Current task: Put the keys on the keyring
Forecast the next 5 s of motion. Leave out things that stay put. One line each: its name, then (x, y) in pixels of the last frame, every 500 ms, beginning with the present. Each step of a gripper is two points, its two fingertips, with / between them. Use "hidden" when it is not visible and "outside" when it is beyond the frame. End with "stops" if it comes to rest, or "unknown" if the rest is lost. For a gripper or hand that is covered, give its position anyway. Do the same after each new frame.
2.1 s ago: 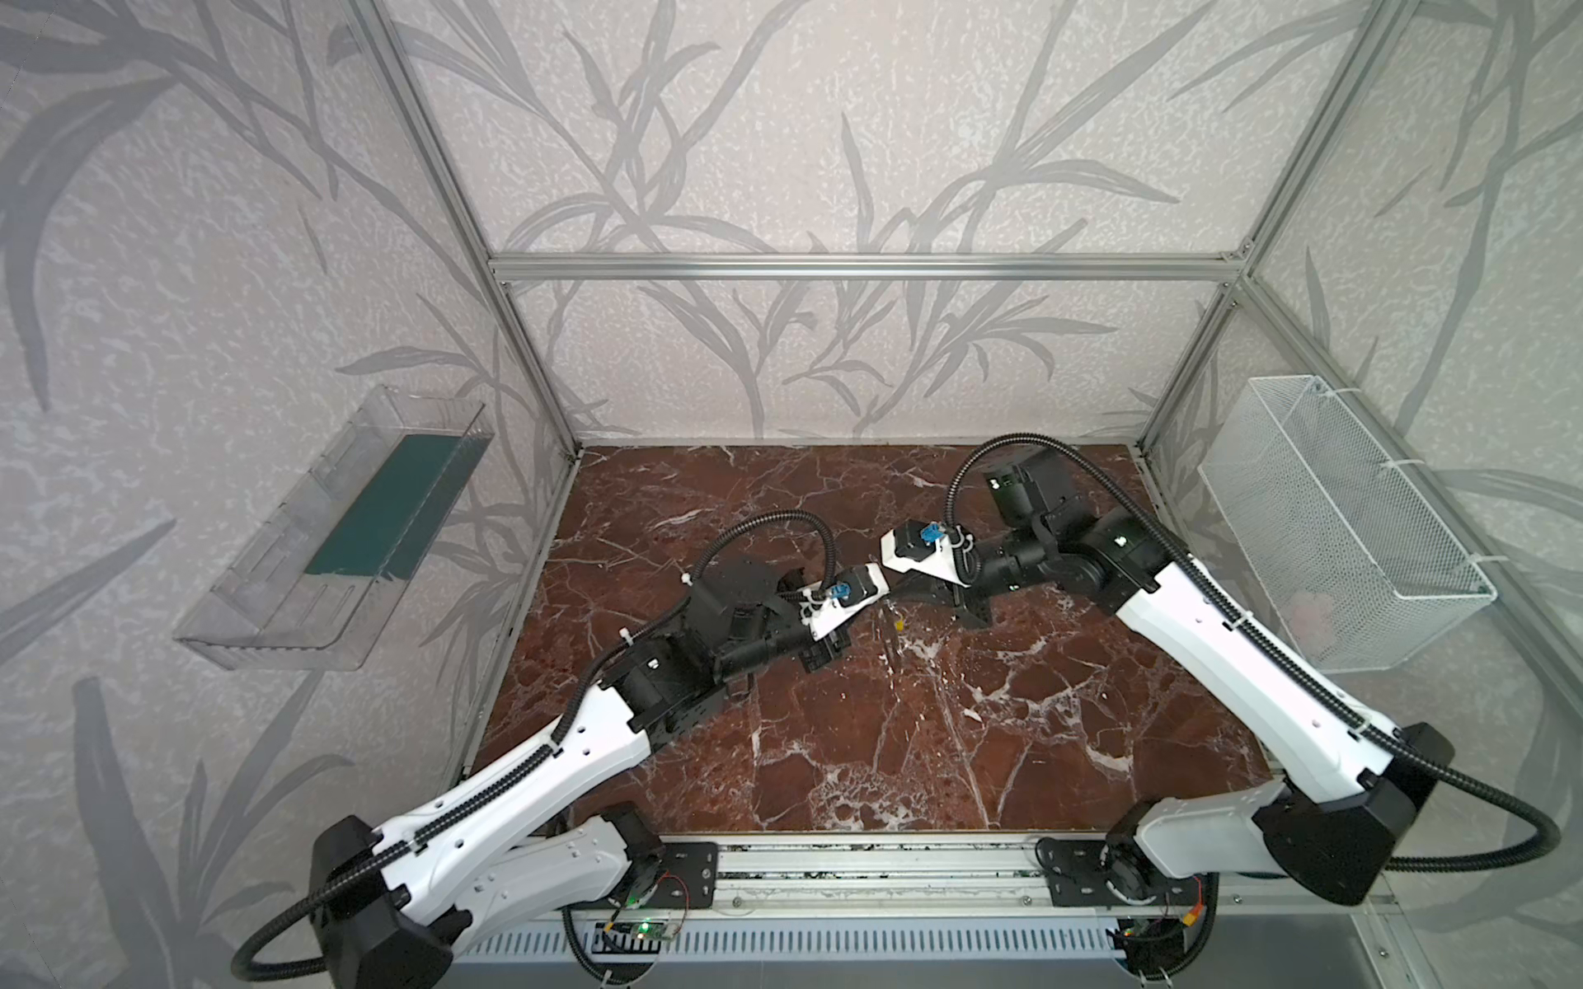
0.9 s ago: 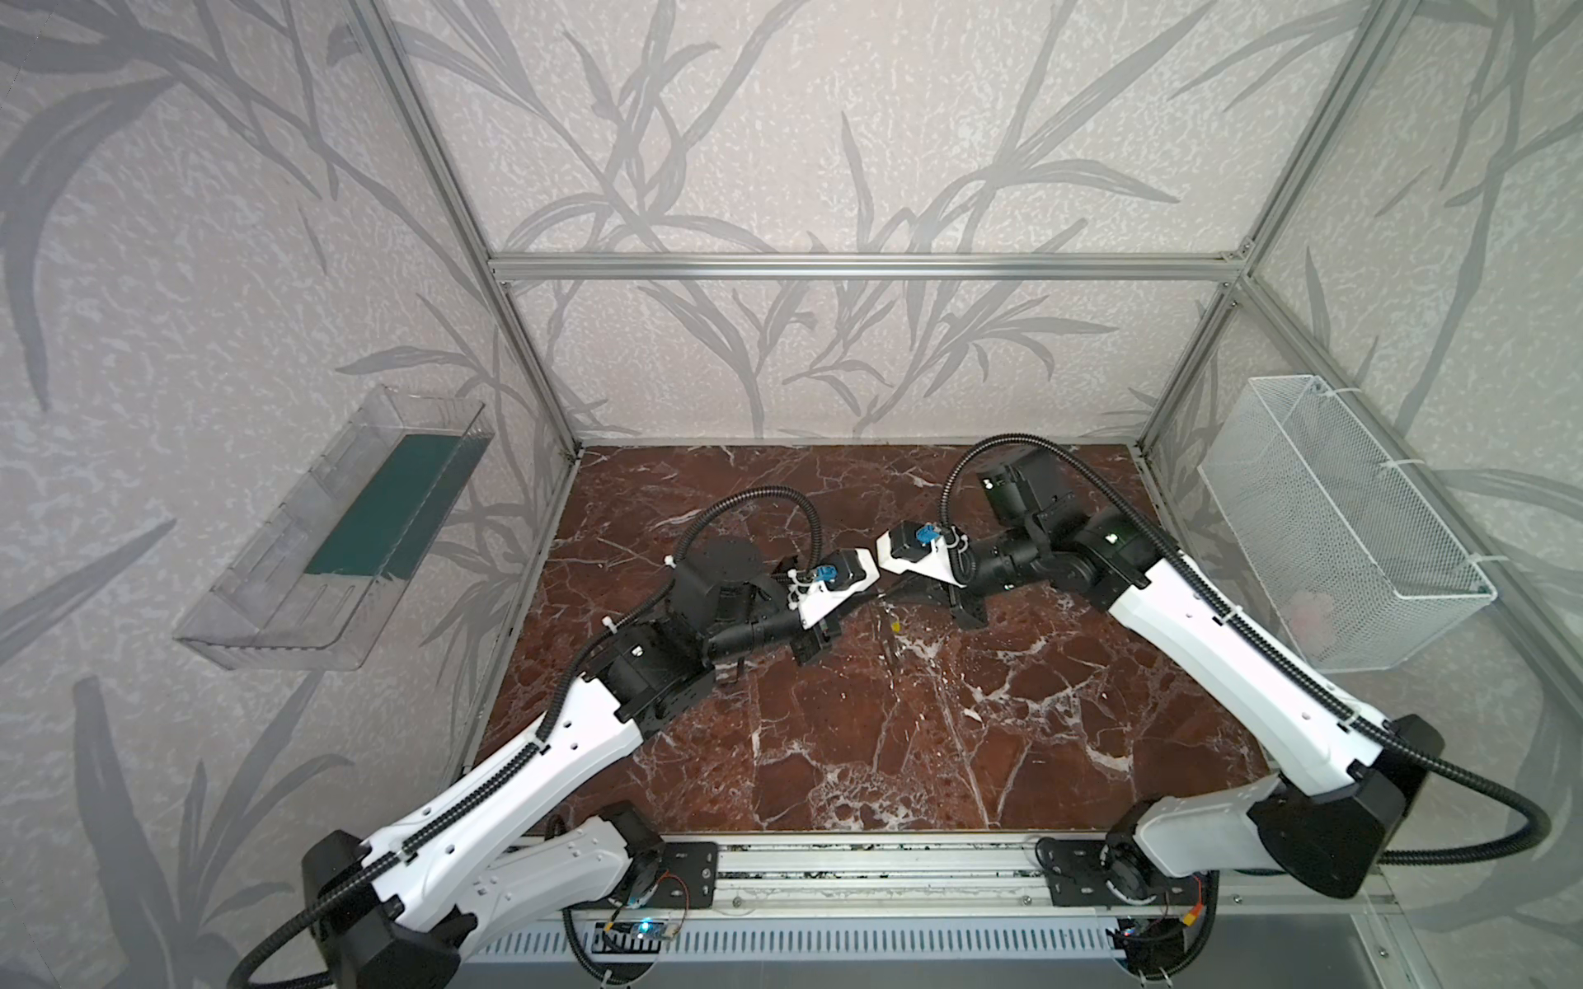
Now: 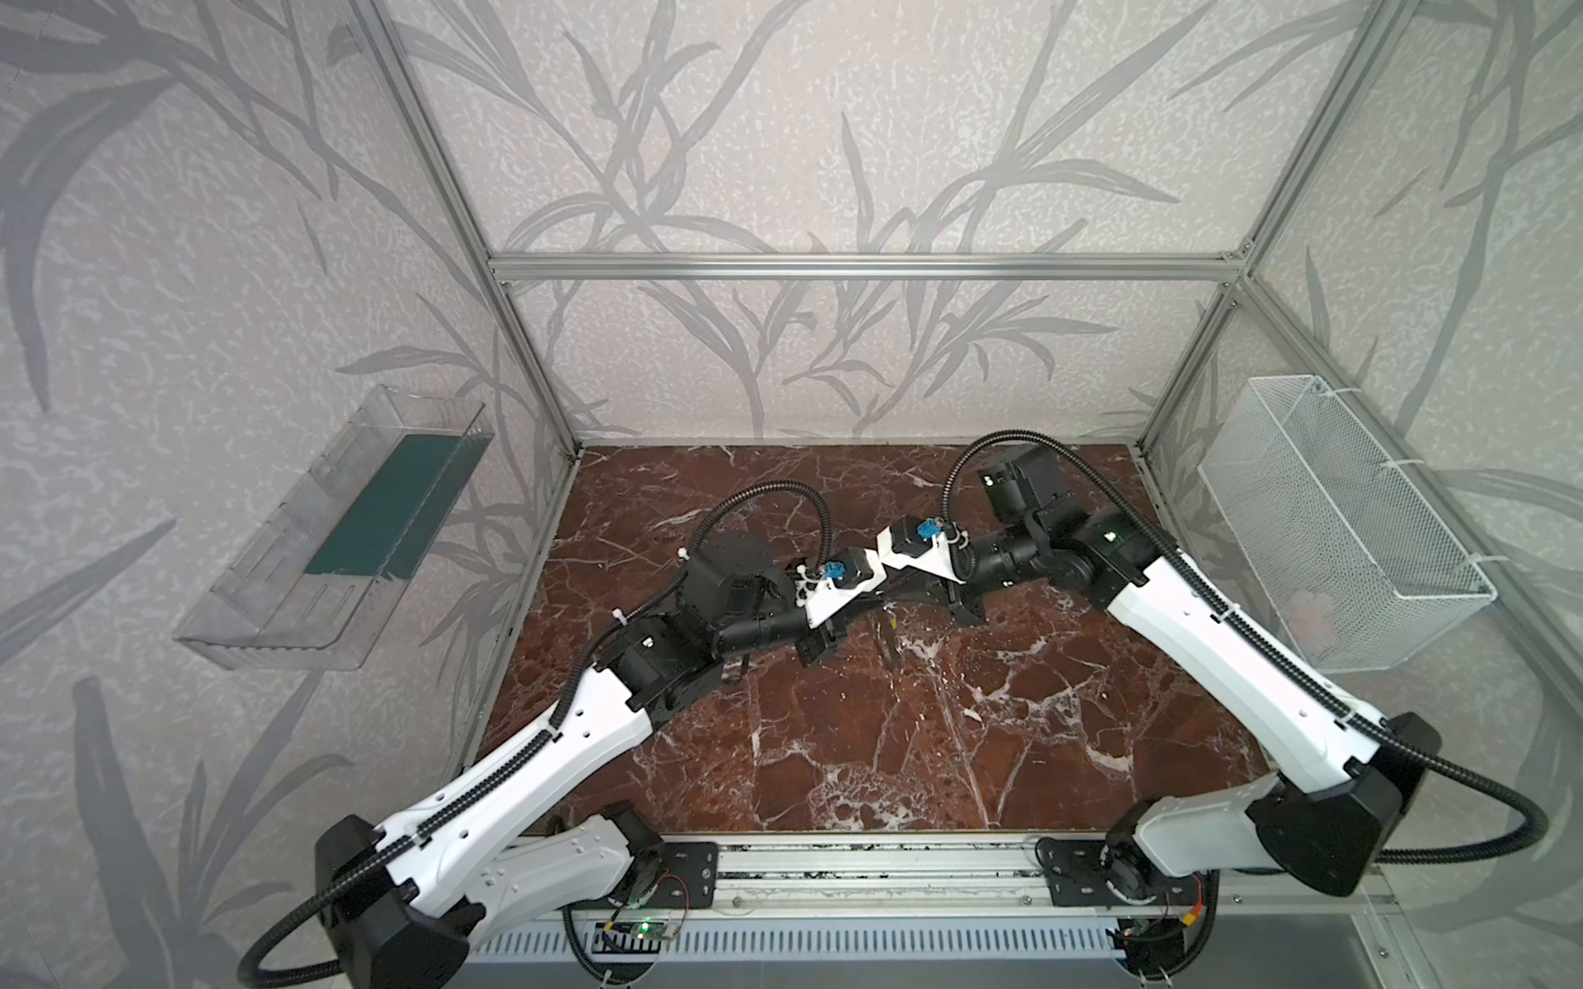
grey metal keyring plate: (883, 628) (876, 620) (858, 588) (858, 585) (859, 577) (864, 570) (873, 579) (878, 598) (883, 598) (876, 590) (870, 610)
key with yellow tag: (890, 613) (888, 609) (881, 586) (882, 578) (885, 577) (891, 584) (898, 591) (900, 591) (900, 596) (900, 599) (891, 609)
left gripper: (883, 593)/(883, 601) (878, 587)/(879, 594) (868, 561)/(871, 566) (871, 554)/(874, 558) (875, 550)/(878, 555) (881, 553)/(883, 558) (888, 559)/(890, 564) (888, 559)/(890, 564) (888, 569)/(890, 574) stops
right gripper: (883, 586)/(883, 593) (884, 583)/(884, 591) (886, 574)/(886, 581) (882, 558)/(882, 564) (881, 554)/(881, 560) (884, 566)/(884, 573) (893, 576)/(893, 584) (903, 561)/(900, 576) (893, 566)/(893, 576) (891, 570)/(891, 577) (889, 582)/(889, 587)

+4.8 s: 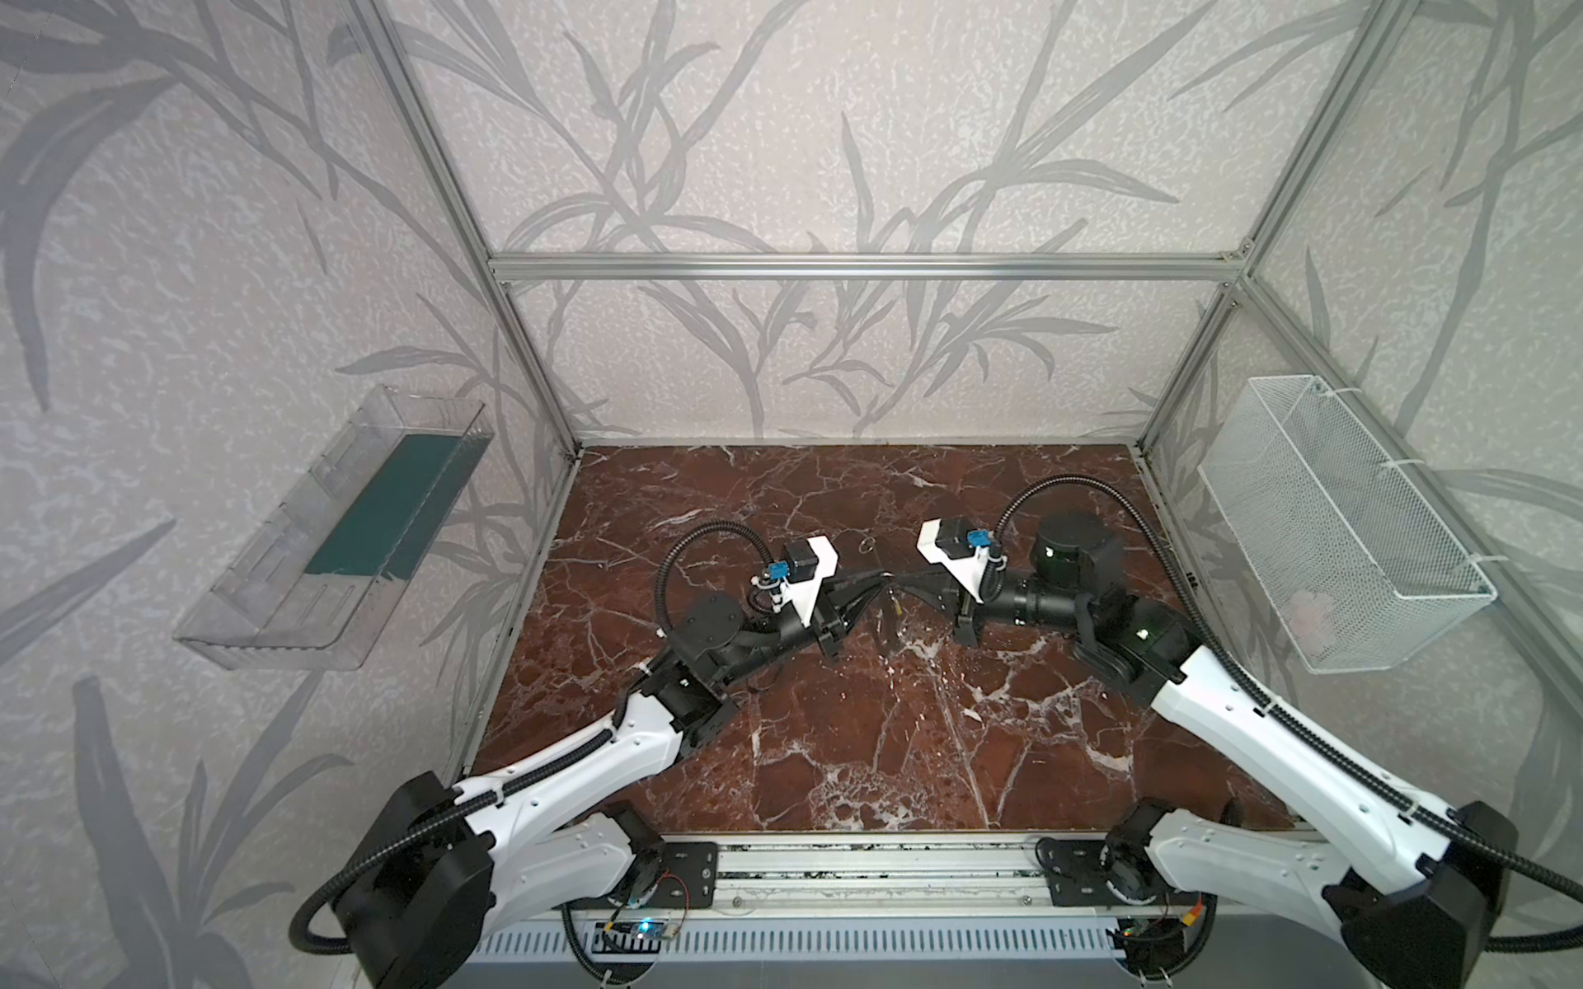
grey metal keyring plate: (876, 606) (864, 616) (879, 626) (885, 630) (882, 627) (876, 623) (873, 616) (869, 609) (863, 599) (853, 586) (846, 567)
key with yellow tag: (895, 603) (887, 616) (903, 620) (906, 618) (899, 616) (895, 618) (893, 613) (889, 607) (882, 599) (872, 585) (864, 560)
left gripper: (888, 574)/(890, 579) (867, 580)/(869, 585) (879, 601)/(881, 606) (888, 602)/(888, 607) (886, 598)/(886, 603) (886, 593)/(888, 598) (883, 589)/(885, 594) (880, 584)/(882, 589) (875, 573)/(877, 578) (866, 556)/(868, 561) (855, 535)/(857, 540)
right gripper: (893, 579)/(893, 584) (883, 587)/(883, 592) (891, 596)/(891, 601) (892, 598)/(892, 603) (889, 595)/(889, 600) (893, 598)/(893, 603) (889, 594)/(889, 606) (887, 591)/(887, 608) (893, 594)/(891, 608) (898, 596)/(895, 608) (892, 612)/(891, 626)

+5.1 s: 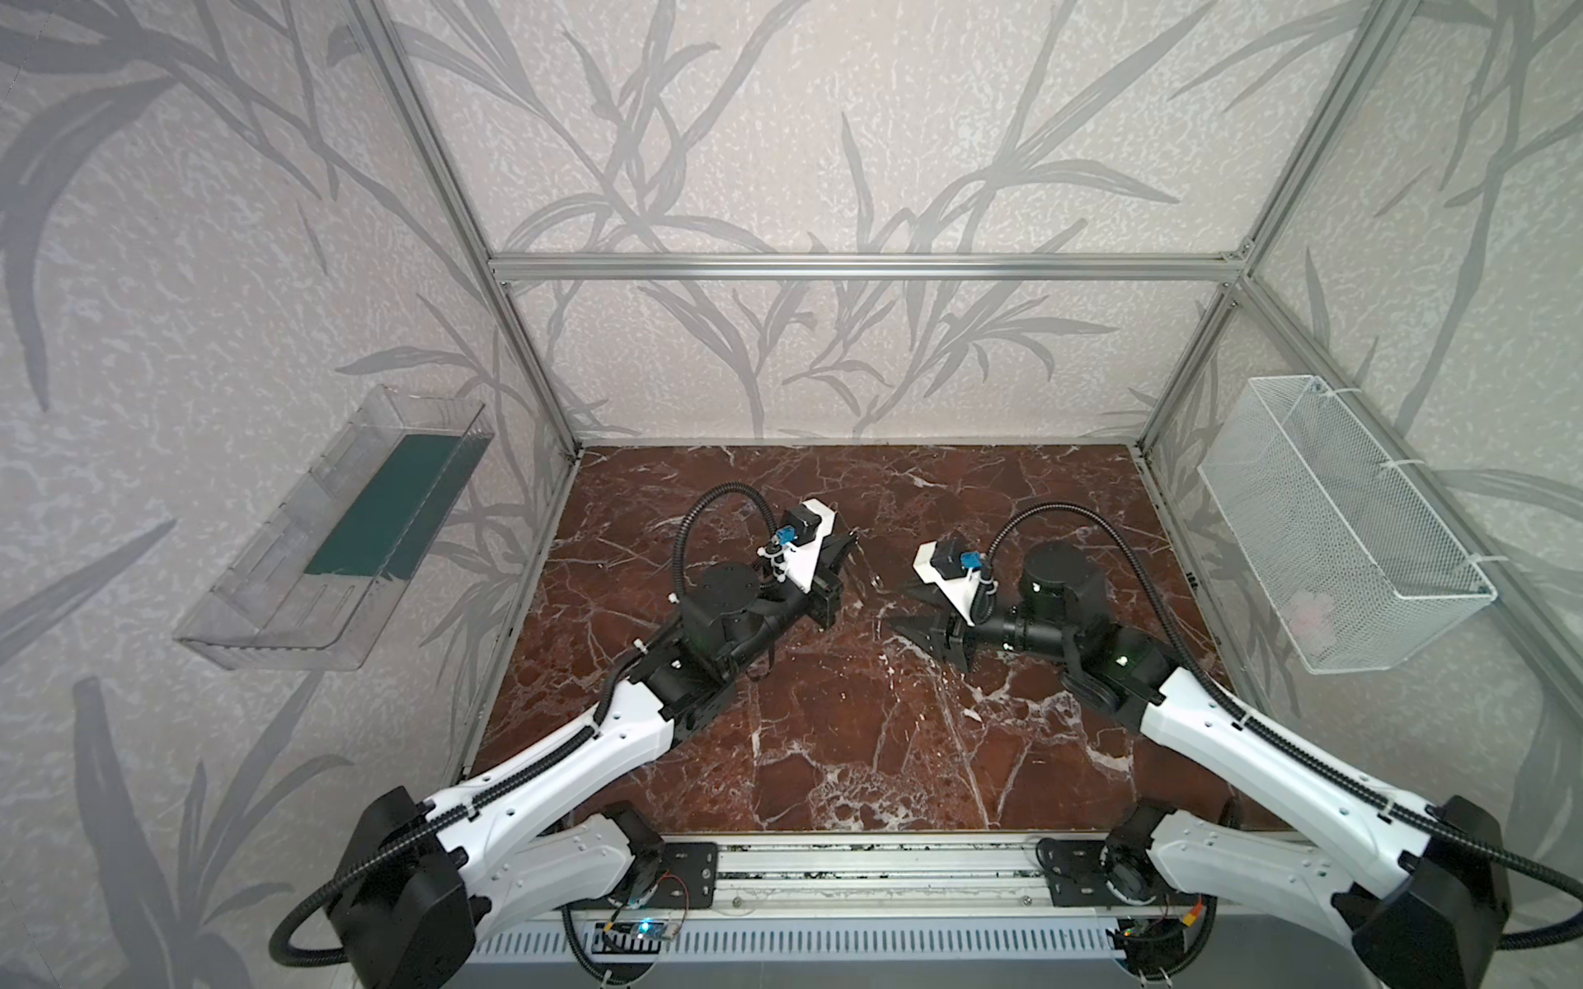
grey metal keyring plate: (846, 564) (848, 561) (848, 559) (848, 557) (854, 560) (870, 549) (873, 537) (908, 516) stops
key with yellow tag: (863, 556) (866, 551) (868, 544) (870, 544) (873, 557) (891, 559) hidden hidden hidden (907, 523) (905, 524)
left gripper: (853, 532)/(856, 537) (856, 529)/(858, 534) (856, 524)/(858, 529) (856, 522)/(858, 527) (863, 529)/(866, 534) (871, 541)/(875, 547) (876, 549)/(886, 559) (865, 578)/(875, 592) (881, 576)/(893, 591) (890, 537)/(904, 551) (888, 523)/(902, 536)
right gripper: (890, 616)/(890, 630) (878, 584)/(876, 603) (883, 576)/(876, 593) (881, 572)/(874, 589) (884, 562)/(881, 572) (895, 559)/(892, 568) (903, 541)/(900, 549) (923, 521)/(921, 528) stops

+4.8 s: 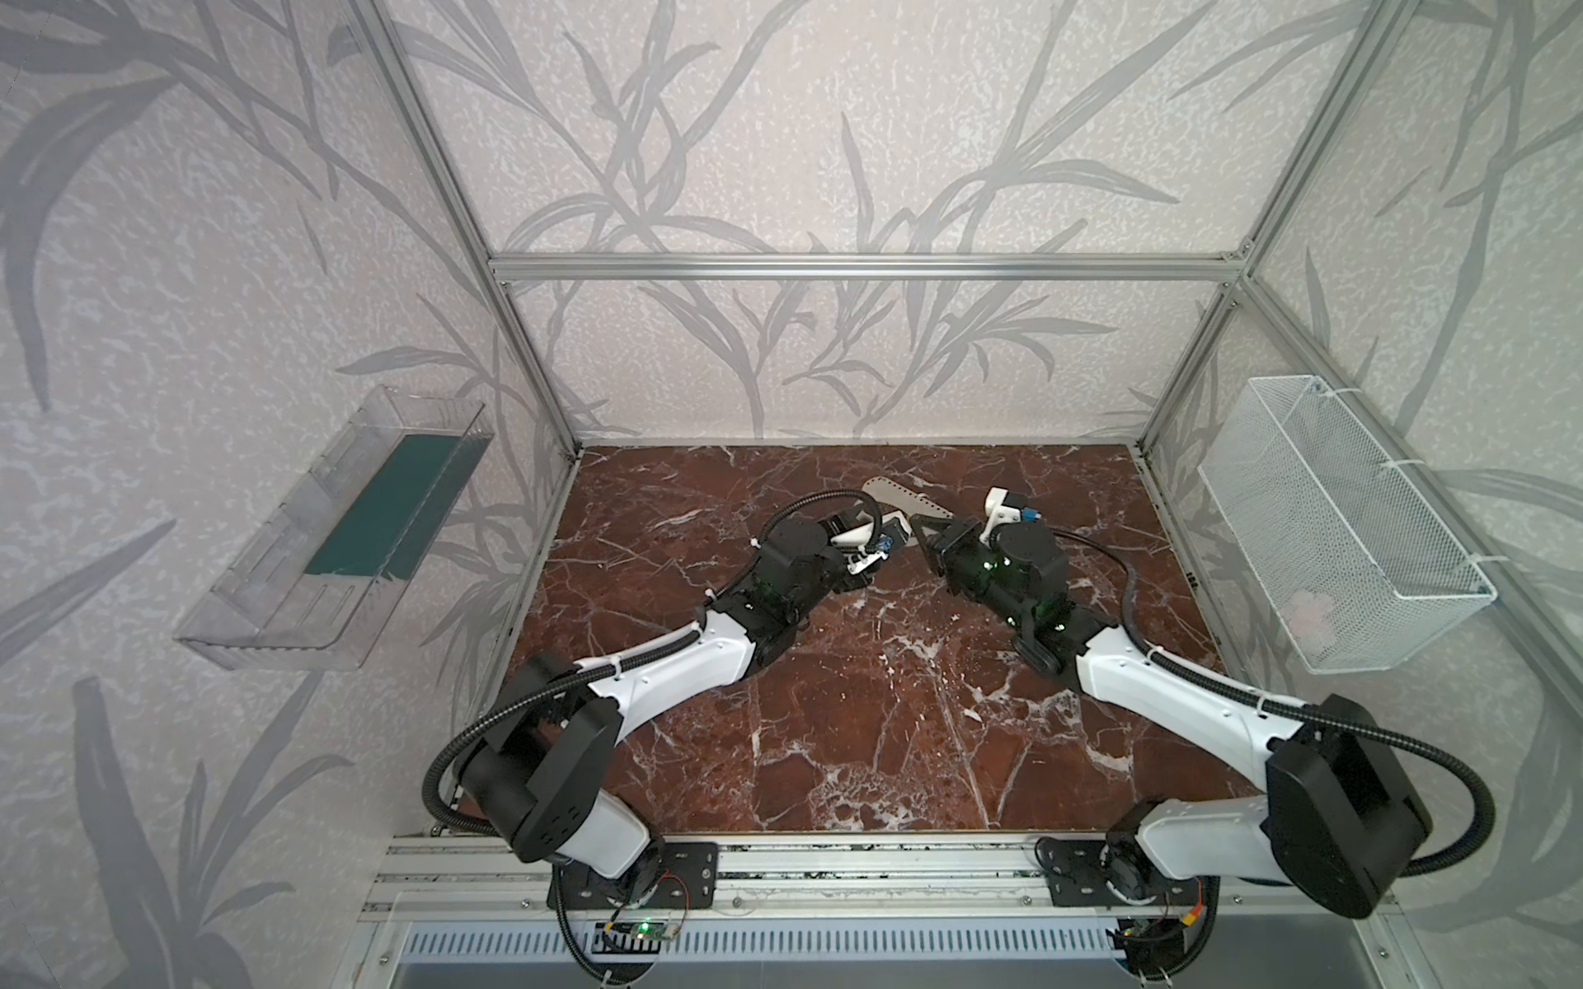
grey metal keyring plate: (905, 507) (902, 509) (900, 509) (900, 509) (902, 508) (886, 517) (865, 532) (905, 516) (942, 502) (948, 528) (923, 542)
key with yellow tag: (905, 524) hidden hidden hidden hidden hidden (890, 546) (926, 536) (950, 527) (967, 544) (952, 553)
left gripper: (888, 524)/(903, 537) (888, 522)/(901, 535) (889, 522)/(900, 533) (892, 522)/(901, 531) (897, 517)/(904, 524) (883, 516)/(889, 521) (866, 529)/(873, 531) (903, 517)/(907, 521) (942, 504)/(945, 512) (942, 534)/(945, 542) (914, 545)/(915, 552)
right gripper: (915, 517)/(913, 524) (910, 517)/(908, 524) (907, 513)/(904, 522) (906, 504)/(902, 516) (926, 494)/(918, 511) (963, 494)/(954, 513) (978, 507)/(969, 522) (989, 513)/(979, 527) (1004, 509)/(994, 524) stops

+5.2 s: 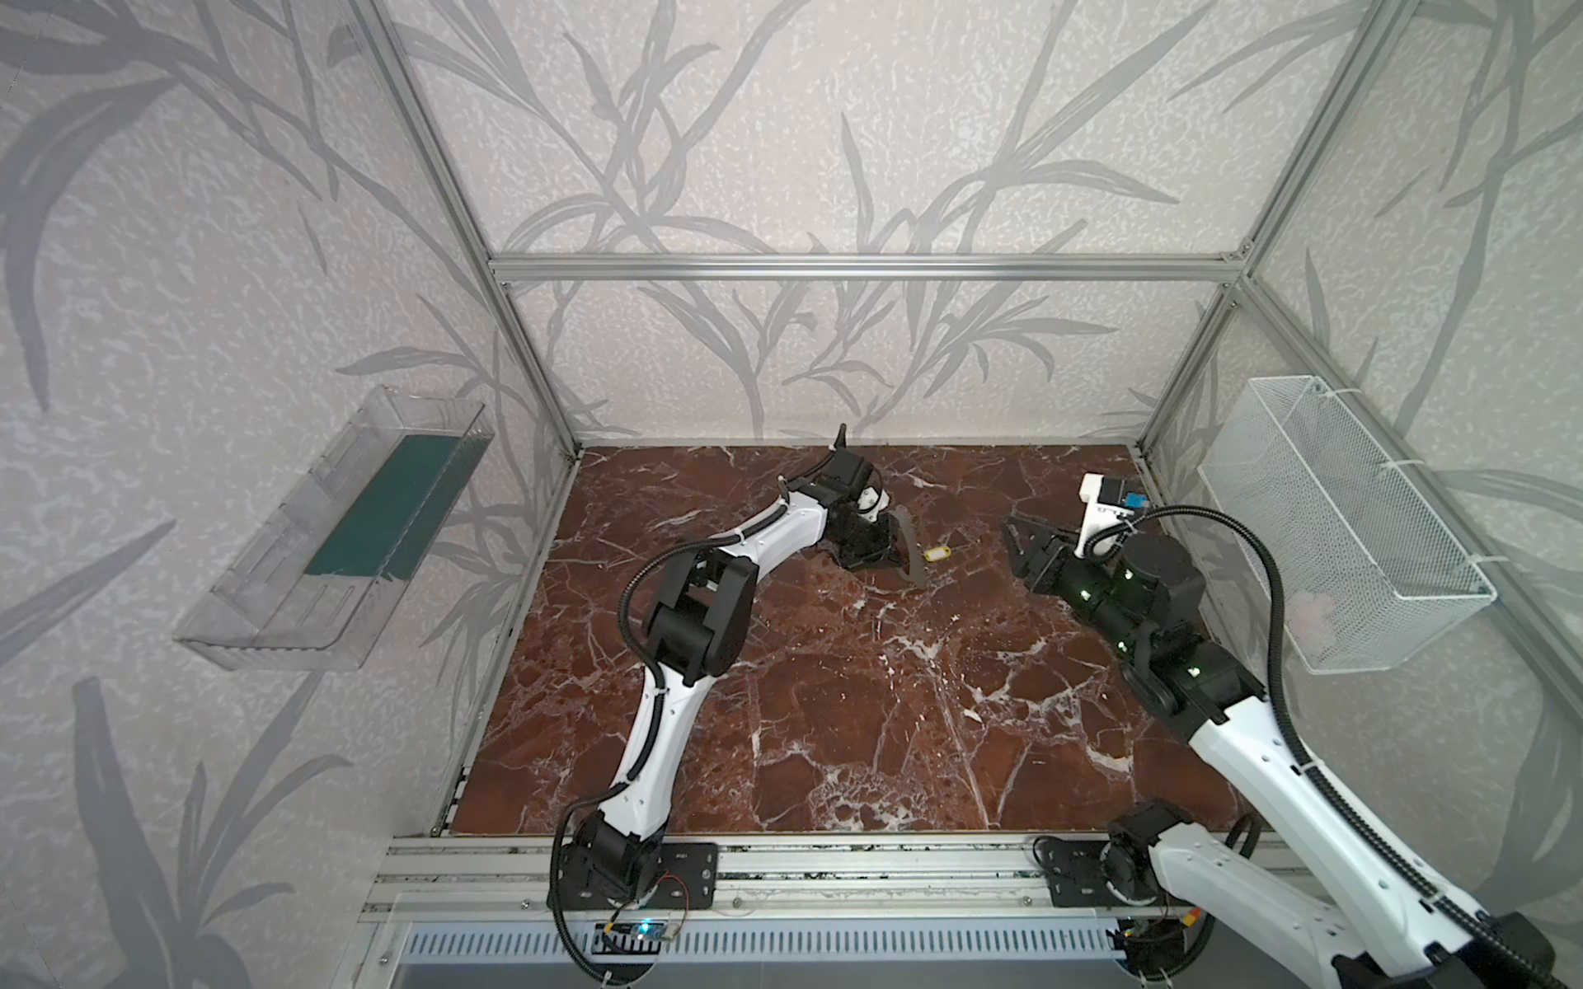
grey metal keyring plate: (905, 544) (883, 551) (871, 561) stops
left gripper: (895, 544)/(895, 551) (873, 551)/(873, 561) (836, 556)/(831, 579) (797, 517)/(800, 538) (758, 498)/(761, 518) (730, 494)/(734, 520) (701, 513)/(709, 541) (671, 554)/(685, 571) (656, 596)/(685, 596) (657, 583)/(688, 581) (658, 576)/(690, 574)
right gripper: (1014, 514)/(1004, 529) (1014, 514)/(1004, 529) (1014, 514)/(1004, 529) (1007, 520)/(997, 535) (986, 533)/(980, 551) (960, 535)/(963, 558) (967, 534)/(969, 558) (982, 540)/(983, 565) (994, 546)/(997, 571) (1011, 564)/(1013, 589) (1024, 579)/(1026, 603)

